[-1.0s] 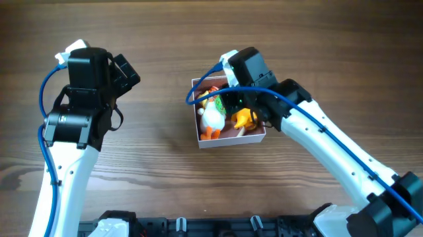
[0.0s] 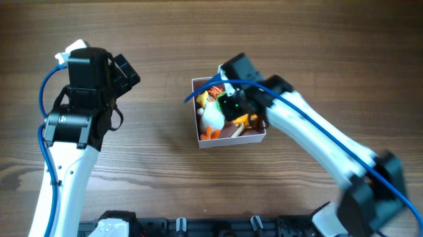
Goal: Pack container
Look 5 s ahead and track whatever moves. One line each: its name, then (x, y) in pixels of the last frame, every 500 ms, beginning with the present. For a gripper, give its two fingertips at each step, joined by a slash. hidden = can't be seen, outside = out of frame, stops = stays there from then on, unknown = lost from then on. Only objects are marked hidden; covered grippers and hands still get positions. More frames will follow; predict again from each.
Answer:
robot's left gripper: (92, 84)/(124, 63) (92, 84)/(124, 63) (92, 84)/(124, 63) (92, 84)/(124, 63) (92, 84)/(124, 63) (92, 84)/(124, 63) (92, 84)/(124, 63) (92, 84)/(124, 63) (92, 84)/(124, 63) (92, 84)/(124, 63) (67, 91)/(102, 68)
robot's right gripper: (228, 105)/(229, 105) (247, 97)/(286, 83) (244, 98)/(282, 84) (240, 98)/(276, 85) (253, 77)/(297, 58) (327, 124)/(377, 117) (298, 120)/(336, 112) (293, 121)/(329, 115) (289, 125)/(323, 119) stops

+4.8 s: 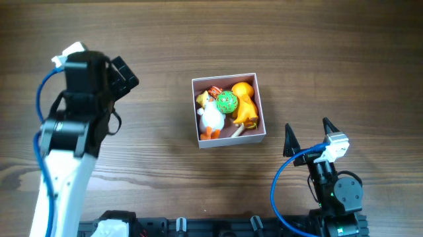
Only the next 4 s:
robot's left gripper: (89, 86)/(122, 65) (24, 173)/(59, 161) (72, 156)/(101, 140) (100, 134)/(125, 122) (97, 132)/(131, 125) stops

